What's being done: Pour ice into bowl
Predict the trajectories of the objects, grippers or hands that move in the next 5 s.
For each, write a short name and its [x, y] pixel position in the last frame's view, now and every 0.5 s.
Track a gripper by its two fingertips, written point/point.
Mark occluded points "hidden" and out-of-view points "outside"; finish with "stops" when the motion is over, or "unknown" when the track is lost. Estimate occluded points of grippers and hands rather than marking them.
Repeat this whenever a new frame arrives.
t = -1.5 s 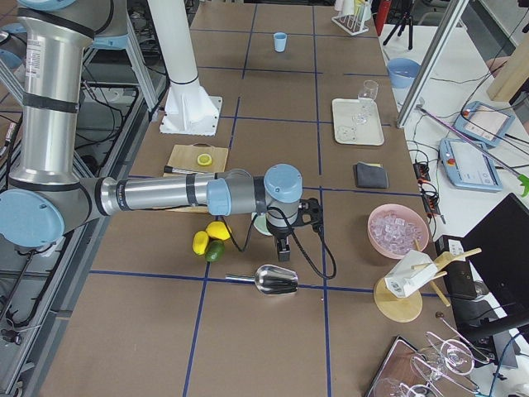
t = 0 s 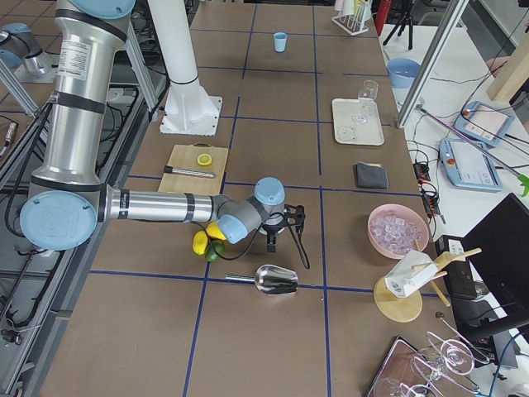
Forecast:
pale green bowl: [267, 221] [271, 216] [272, 210] [276, 188] [284, 149] [289, 119] [288, 108] [287, 96] stops
robot's left gripper: outside outside outside outside outside outside outside/[297, 3] [294, 6]/[290, 11] [290, 9]/[286, 13] [288, 14]/[284, 20] [284, 15]/[281, 21]
robot's right gripper: [274, 225]/[273, 247] [273, 225]/[270, 245] [270, 230]/[270, 234] [270, 205]/[270, 206] [280, 165]/[279, 166] [282, 131]/[281, 132] [275, 103]/[274, 104] [279, 99]/[279, 100] [280, 101]/[280, 102] [283, 94]/[279, 100] [296, 76]/[287, 91]

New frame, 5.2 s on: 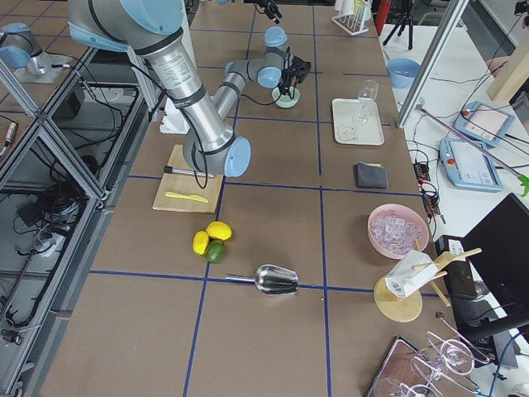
robot's left gripper: [281, 18]/[278, 24] [275, 26]/[274, 32] [272, 33]/[270, 40] [273, 36]/[273, 43] [275, 38]/[275, 46] [277, 38]/[277, 46] [281, 38]/[281, 45] [283, 36]/[284, 44] [284, 39]/[285, 47] [286, 38]/[287, 45] [290, 34]/[288, 42]
robot's right gripper: [299, 78]/[289, 94] [300, 80]/[290, 96] [302, 80]/[292, 96] [301, 80]/[292, 97] [301, 82]/[291, 99] [300, 85]/[291, 101] [300, 88]/[290, 104] [299, 89]/[290, 106] stops

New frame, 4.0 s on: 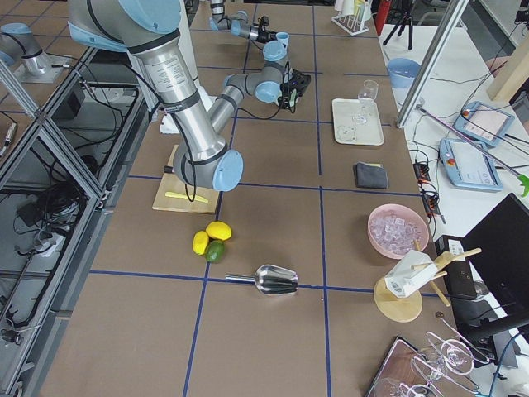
light blue cup: [282, 42] [283, 42] [284, 41] [285, 41] hidden hidden hidden hidden [291, 70] [290, 71] [289, 67]
robot's left gripper: [284, 39]/[285, 47] [286, 38]/[287, 44] [290, 34]/[288, 42] [292, 40]/[289, 52] [289, 59]/[284, 71] [289, 69]/[284, 80] [293, 70]/[289, 79] [297, 73]/[292, 77] [297, 73]/[293, 76] [298, 67]/[292, 74] [295, 63]/[289, 75]
robot's right gripper: [298, 92]/[289, 108] [298, 92]/[289, 108] [298, 93]/[288, 110] [296, 106]/[287, 123] [296, 113]/[287, 129] stops

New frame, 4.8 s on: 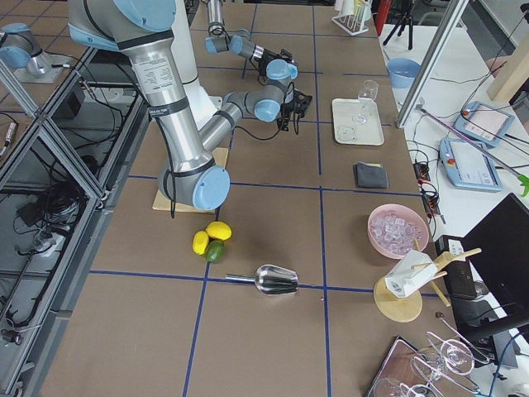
light blue cup: [289, 71] [287, 59] [286, 47] stops
robot's left gripper: [296, 66]/[290, 76] [291, 59]/[287, 70] [288, 49]/[287, 58] [290, 36]/[290, 42] [291, 36]/[291, 43] [291, 42]/[291, 48] [290, 41]/[290, 49] [284, 41]/[283, 49] [275, 39]/[270, 48] [270, 34]/[263, 42] [276, 26]/[268, 33]
robot's right gripper: [295, 114]/[286, 130] [297, 113]/[288, 130] [297, 113]/[288, 130] [296, 114]/[287, 130] [294, 113]/[285, 129] [293, 111]/[284, 128] [293, 111]/[284, 127] [291, 110]/[282, 126] [287, 109]/[278, 125] [288, 100]/[279, 116] [291, 94]/[282, 108]

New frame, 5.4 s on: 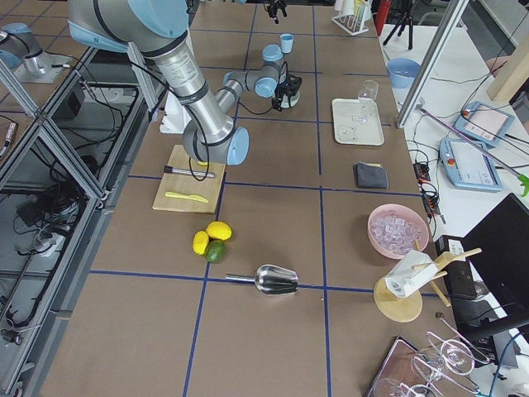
pale green bowl: [287, 98] [286, 99] [286, 101] [285, 103] [280, 142] [275, 181] [277, 192] [279, 202] stops
robot's left gripper: [284, 18]/[277, 25] [289, 13]/[283, 19] [293, 7]/[289, 13] outside outside outside stops
robot's right gripper: [288, 96]/[280, 110] [281, 107]/[279, 112] [281, 104]/[281, 105] [282, 110]/[281, 111] [277, 151]/[277, 153] [273, 193]/[272, 194] [276, 212]/[276, 214] [276, 217]/[276, 218] [275, 214]/[273, 221] [282, 201]/[278, 223] [288, 210]/[283, 235]

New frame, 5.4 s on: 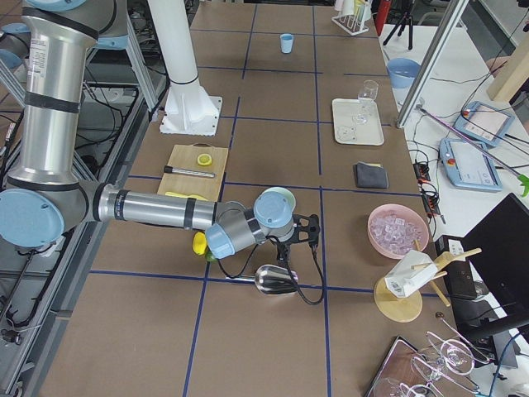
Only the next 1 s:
robot's right gripper: [287, 231]/[286, 258] [280, 236]/[282, 265] [276, 234]/[279, 263]

